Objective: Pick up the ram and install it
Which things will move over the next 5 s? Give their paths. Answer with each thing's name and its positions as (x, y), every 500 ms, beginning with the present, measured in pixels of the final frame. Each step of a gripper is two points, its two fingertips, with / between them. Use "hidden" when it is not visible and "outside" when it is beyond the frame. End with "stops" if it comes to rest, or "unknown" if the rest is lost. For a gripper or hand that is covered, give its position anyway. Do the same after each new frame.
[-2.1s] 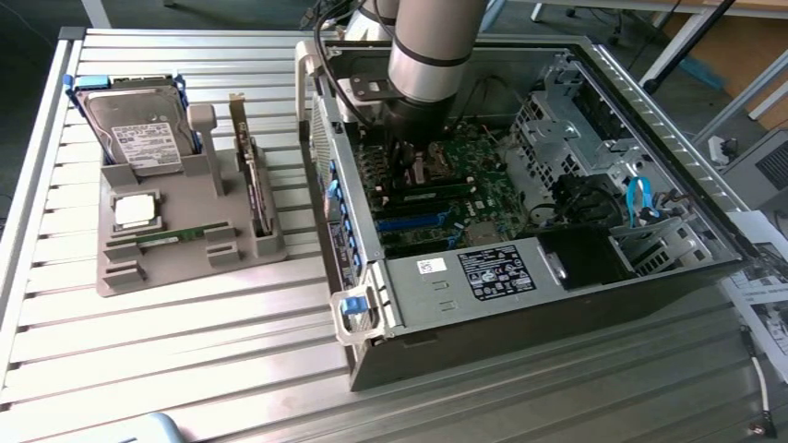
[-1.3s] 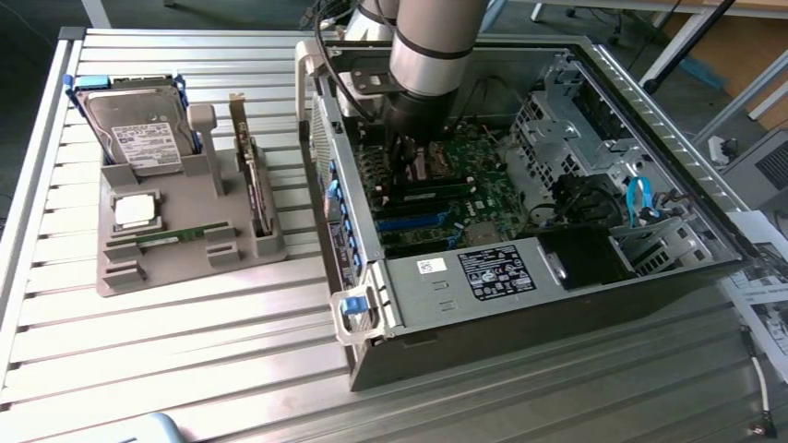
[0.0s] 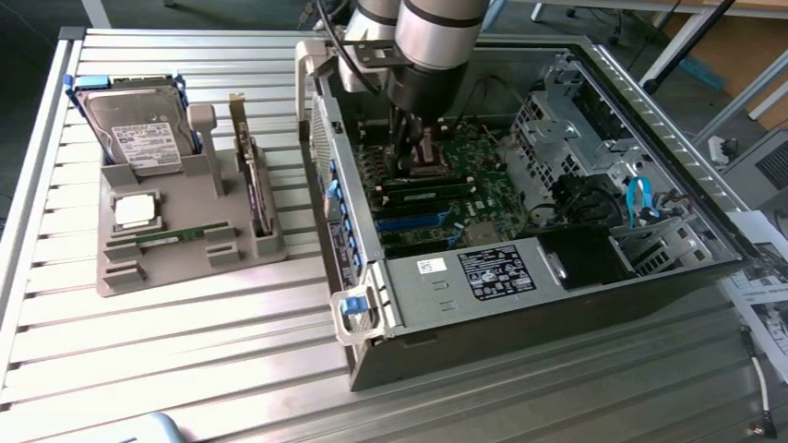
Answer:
gripper: (399, 174)/(399, 174) (401, 168)/(401, 168) (402, 165)/(402, 165) (402, 165)/(402, 165) (409, 164)/(409, 165) (418, 163)/(418, 164) (428, 163)/(428, 163) (439, 162)/(439, 162) (447, 161)/(447, 162) stops

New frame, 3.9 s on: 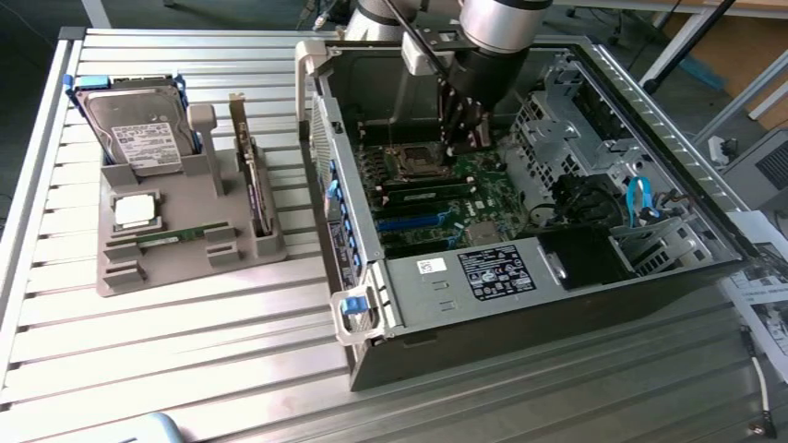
gripper: (446, 161)/(446, 162) (452, 161)/(452, 161) (452, 161)/(452, 161) (453, 159)/(453, 160) (454, 155)/(455, 156) (458, 147)/(458, 147) (462, 139)/(462, 139) stops

